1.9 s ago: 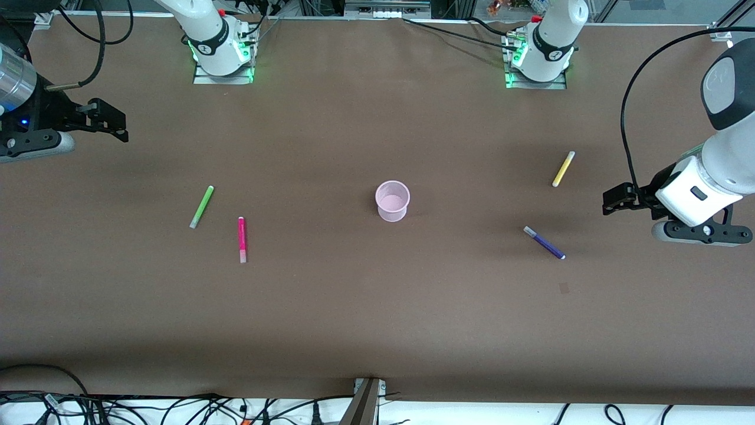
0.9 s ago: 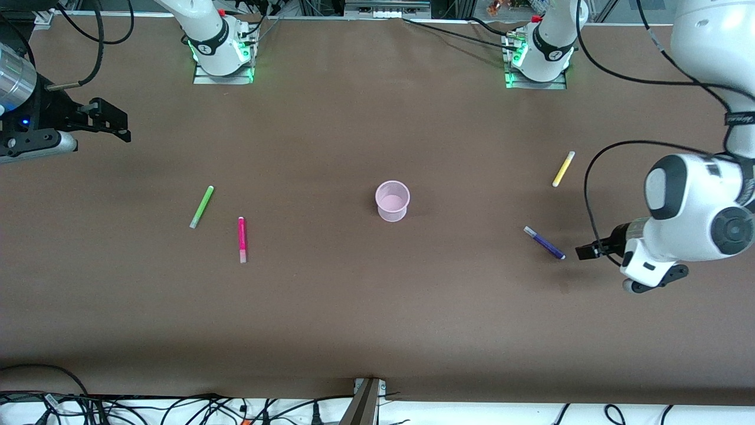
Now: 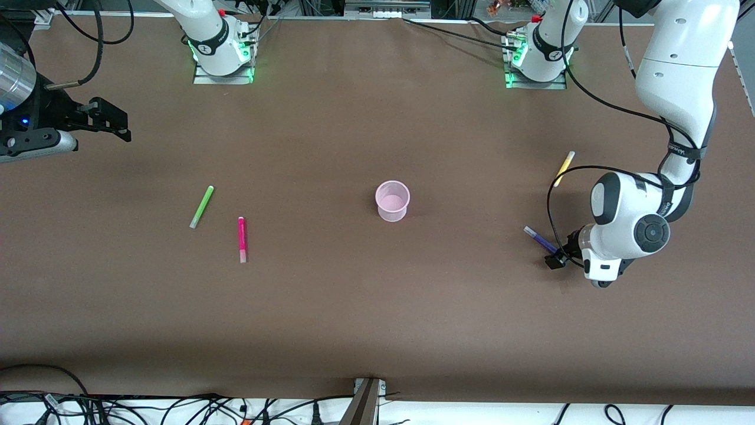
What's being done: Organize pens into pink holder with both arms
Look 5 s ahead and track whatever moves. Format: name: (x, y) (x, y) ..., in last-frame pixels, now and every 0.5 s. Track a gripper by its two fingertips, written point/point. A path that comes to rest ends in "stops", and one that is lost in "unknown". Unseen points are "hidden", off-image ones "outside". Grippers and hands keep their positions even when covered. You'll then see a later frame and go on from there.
purple pen: (545, 243) (545, 243) (546, 245) (534, 248) (484, 239) (444, 221) (424, 203) (412, 198) (403, 194) (396, 200) (395, 201)
robot's left gripper: (547, 259)/(567, 240) (546, 254)/(559, 242) (548, 250)/(552, 247) (543, 262)/(547, 258) (485, 247)/(488, 242) (448, 231)/(452, 225) (430, 205)/(433, 200) (420, 205)/(424, 200) (412, 200)/(415, 195) (406, 203)/(417, 188) (419, 223)/(438, 194)
robot's right gripper: (79, 146)/(127, 138) (80, 145)/(128, 136) (83, 144)/(130, 136) (84, 140)/(132, 132) (83, 140)/(130, 132) (79, 140)/(126, 132) (79, 140)/(126, 132) (79, 141)/(126, 133) (91, 160)/(137, 151) (130, 192)/(170, 183) (195, 227)/(229, 218)

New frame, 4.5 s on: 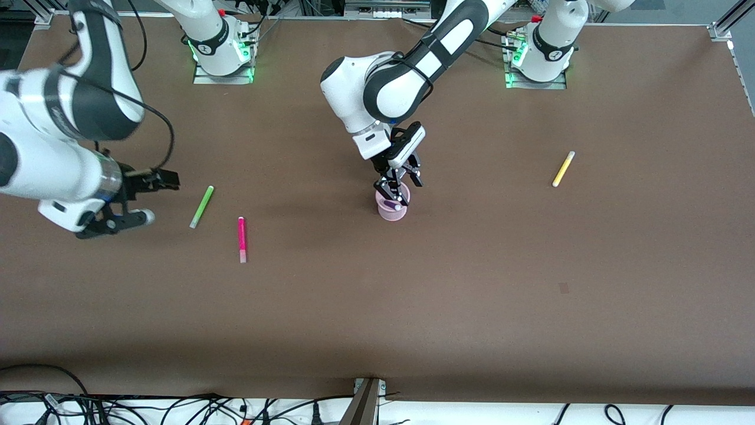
pink pen: (242, 240) (242, 240) (242, 240) (242, 240) (242, 240) (241, 239) (248, 230) (285, 207) (334, 185) (370, 176) (403, 168)
robot's left gripper: (406, 204)/(417, 187) (422, 224)/(442, 195) (494, 230)/(525, 201) (559, 217)/(601, 205) (582, 209)/(624, 209) (596, 207)/(639, 210) (604, 211)/(648, 215) stops
robot's right gripper: (133, 195)/(173, 185) (197, 228)/(230, 218) (217, 238)/(242, 231) (227, 230)/(244, 226) (232, 228)/(243, 226) (235, 227)/(240, 226) (238, 218)/(243, 217) (281, 193)/(287, 194) (361, 157)/(366, 160) (411, 142)/(416, 145) (408, 153)/(413, 155)

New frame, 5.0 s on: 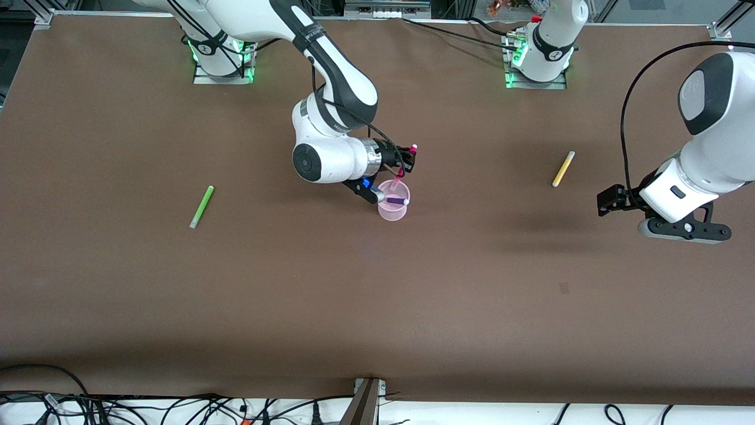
pink pen: (403, 168) (401, 176) (398, 183) (397, 185) (396, 187) (394, 191) stops
robot's right gripper: (408, 152)/(413, 155) (407, 160)/(412, 162) (403, 169)/(408, 172) (402, 170)/(407, 173) (401, 173)/(406, 177) (393, 174)/(412, 186) (348, 196)/(375, 210) (264, 193)/(297, 204) (181, 162)/(220, 163) (143, 144)/(186, 138) (127, 139)/(171, 130)

